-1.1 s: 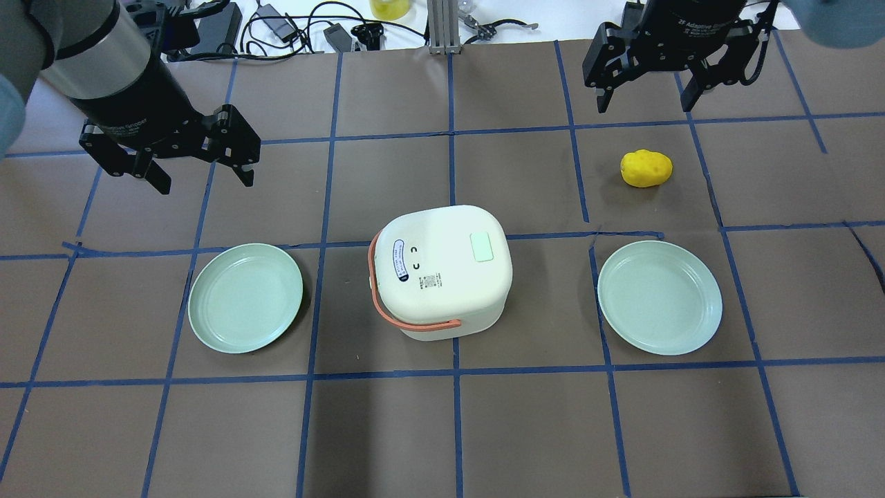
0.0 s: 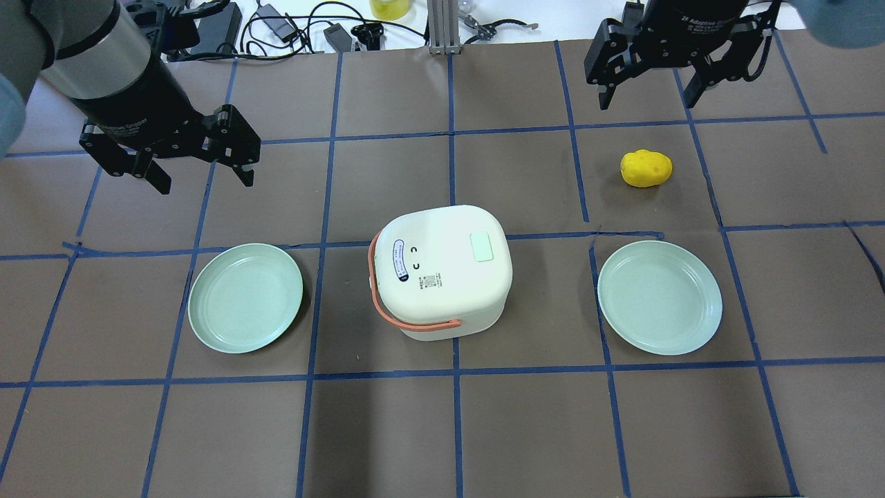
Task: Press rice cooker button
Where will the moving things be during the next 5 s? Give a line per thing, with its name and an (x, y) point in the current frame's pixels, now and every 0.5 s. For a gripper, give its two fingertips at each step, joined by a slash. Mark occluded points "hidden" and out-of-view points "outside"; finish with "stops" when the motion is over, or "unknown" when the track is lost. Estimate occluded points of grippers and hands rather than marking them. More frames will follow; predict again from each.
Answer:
white rice cooker lid: (442, 261) (442, 261) (442, 261) (442, 261) (442, 261) (442, 261) (442, 261) (442, 261) (442, 260) (442, 257) (433, 245)
robot's right gripper: (607, 102)/(685, 101) (606, 105)/(684, 104) (605, 105)/(683, 104) (604, 105)/(681, 104) (599, 128)/(643, 127) (550, 179)/(557, 179) (504, 226)/(505, 226) (487, 247)/(489, 247) (487, 252)/(489, 252) (477, 225)/(507, 223) (511, 167)/(581, 163)

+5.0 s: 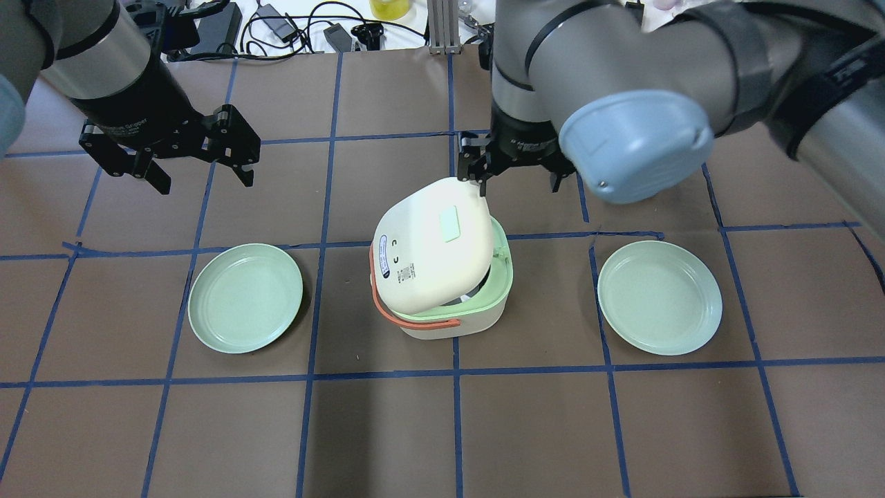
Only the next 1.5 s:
white rice cooker lid: (433, 245) (409, 242) (385, 239) (373, 238)
robot's right gripper: (515, 164)/(586, 159) (594, 115)/(667, 108) (611, 102)/(687, 97) (614, 93)/(692, 88)

